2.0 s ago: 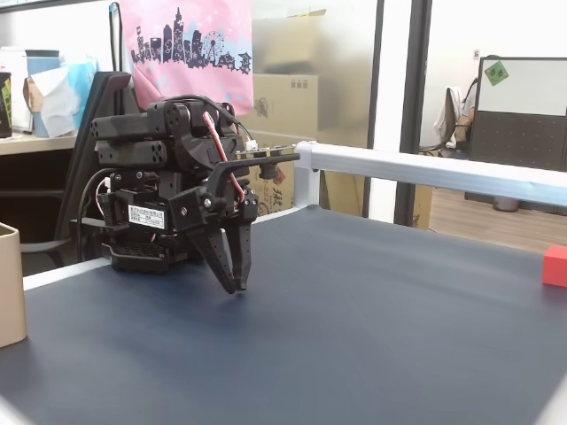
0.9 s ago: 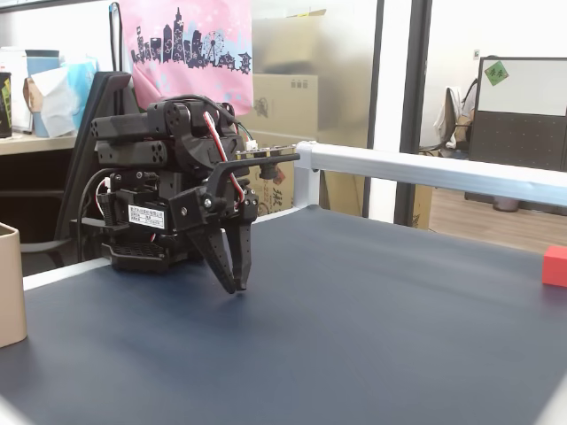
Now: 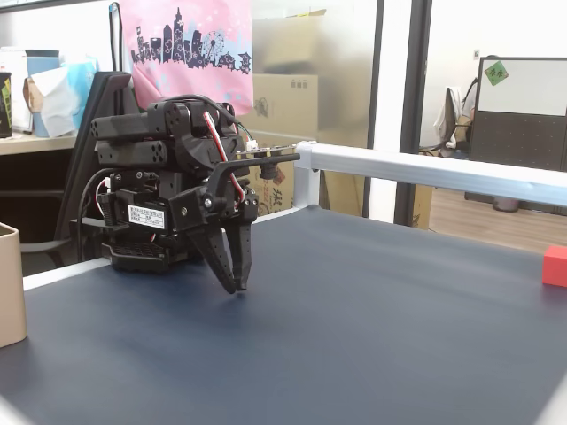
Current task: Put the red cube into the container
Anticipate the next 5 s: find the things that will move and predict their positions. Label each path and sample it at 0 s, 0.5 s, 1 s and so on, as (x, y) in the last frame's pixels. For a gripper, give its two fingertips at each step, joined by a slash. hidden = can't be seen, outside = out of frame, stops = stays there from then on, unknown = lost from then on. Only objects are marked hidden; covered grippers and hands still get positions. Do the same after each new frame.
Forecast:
black robot gripper: (232, 292)/(242, 289) (232, 292)/(242, 289) (243, 280)/(252, 276) (283, 223)/(291, 220) (350, 183)/(355, 179) (417, 198)/(422, 193) (473, 210)/(477, 192) (509, 229)/(508, 204) (539, 249)/(532, 219) (563, 267)/(552, 234) (561, 276)/(555, 247)

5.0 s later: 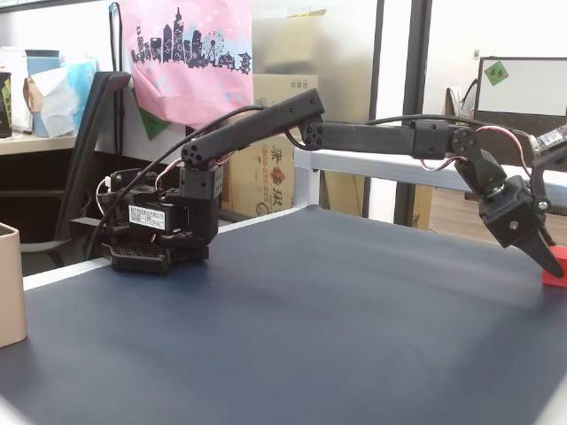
red cube: (560, 267) (562, 270) (545, 252) (484, 222) (305, 196) (108, 182) hidden hidden hidden hidden hidden
black robot gripper: (561, 276)/(555, 247) (560, 278)/(557, 254) (538, 257)/(540, 238) (470, 224)/(484, 208) (277, 196)/(328, 183) (84, 175)/(141, 181) outside outside outside outside outside

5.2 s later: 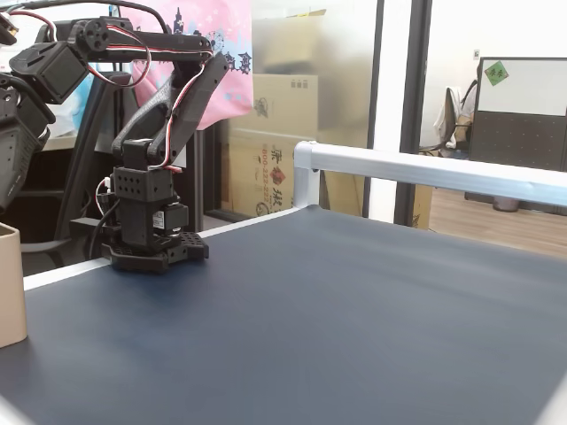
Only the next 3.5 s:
black robot gripper: outside outside (175, 199)/(191, 199) (216, 244)/(229, 241) (255, 288)/(265, 284) (239, 291)/(251, 287) stops

